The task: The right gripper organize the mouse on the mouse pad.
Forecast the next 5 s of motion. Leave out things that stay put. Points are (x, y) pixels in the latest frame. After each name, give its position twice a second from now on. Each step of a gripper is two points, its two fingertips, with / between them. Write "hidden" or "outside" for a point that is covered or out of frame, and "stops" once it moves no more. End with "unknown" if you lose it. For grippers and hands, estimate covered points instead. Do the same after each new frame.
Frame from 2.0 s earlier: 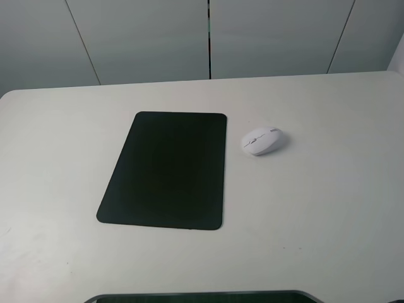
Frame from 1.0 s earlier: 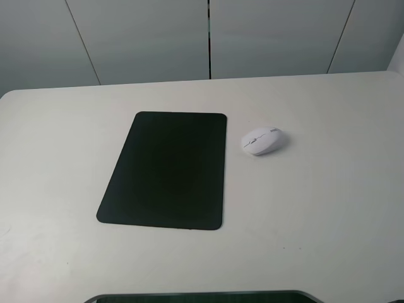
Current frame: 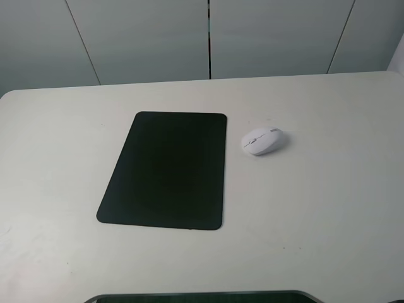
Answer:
right gripper: outside outside outside outside outside (346, 76)/(364, 29) (322, 101)/(324, 58) (298, 125)/(284, 86) (282, 144)/(259, 108) (277, 152)/(254, 118) (274, 154)/(252, 121)

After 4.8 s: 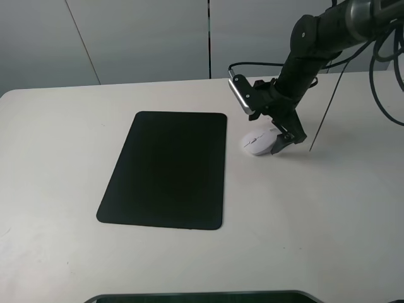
white computer mouse: (262, 141) (262, 141) (262, 142) (262, 142) (262, 144) (261, 143) (259, 136) (256, 125) (253, 122) (240, 129) (224, 123)
right gripper: (273, 153)/(251, 120) (275, 155)/(255, 123) (276, 157)/(256, 127) (274, 158)/(256, 131) (272, 158)/(257, 134) (269, 157)/(257, 134) (264, 150)/(258, 129) (256, 139)/(260, 119) (244, 132)/(263, 119) (226, 139)/(254, 129) (210, 133)/(238, 125)

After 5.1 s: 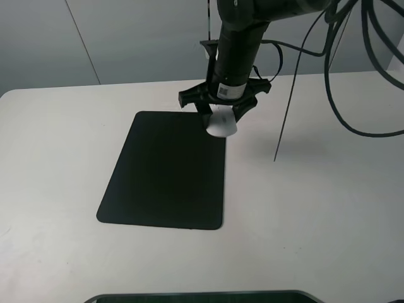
white computer mouse: (220, 120) (204, 130) (187, 140) (170, 150) (171, 156) (170, 158) stops
right gripper: (206, 129)/(234, 122) (190, 140)/(218, 132) (173, 150)/(201, 142) (157, 161)/(184, 151) (158, 167)/(185, 156) (157, 170)/(184, 158) (148, 172)/(190, 154) (144, 156)/(189, 137) (154, 114)/(198, 90) (207, 69)/(251, 43) (293, 62)/(338, 43)

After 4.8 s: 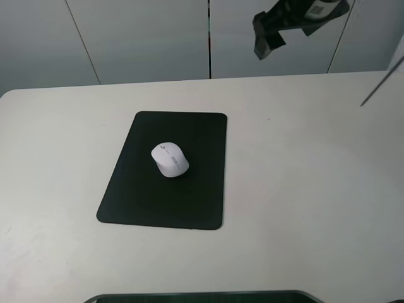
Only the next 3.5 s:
right gripper: (261, 59)/(308, 35) (341, 67)/(383, 55) outside outside outside outside outside outside

